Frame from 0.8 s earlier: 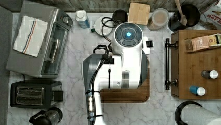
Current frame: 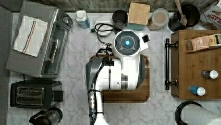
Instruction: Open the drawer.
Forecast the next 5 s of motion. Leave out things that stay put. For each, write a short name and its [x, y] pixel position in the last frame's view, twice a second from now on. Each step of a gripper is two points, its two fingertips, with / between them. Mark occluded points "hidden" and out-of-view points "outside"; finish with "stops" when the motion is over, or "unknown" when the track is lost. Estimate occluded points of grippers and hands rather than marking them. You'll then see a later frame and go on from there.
wooden drawer with black handle: [196, 64] [196, 64] [196, 64] [196, 64] [196, 64] [196, 64] [196, 64] [196, 64] [193, 64] [185, 64] [177, 64]
gripper: [130, 56]/[114, 50] [137, 57]/[120, 56] [164, 59]/[147, 57] [187, 62]/[170, 59] [183, 59]/[166, 58] [175, 58]/[159, 58] [171, 60]/[156, 60] [169, 63]/[155, 62] [168, 66]/[154, 64] [162, 66]/[148, 64] [153, 65]/[139, 63]

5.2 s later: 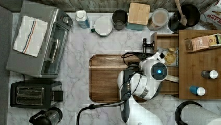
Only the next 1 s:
wooden drawer with black handle: [174, 64] [168, 64] [163, 64]
gripper: [146, 65]/[132, 63] [133, 65]/[120, 63] [133, 65]/[120, 63]

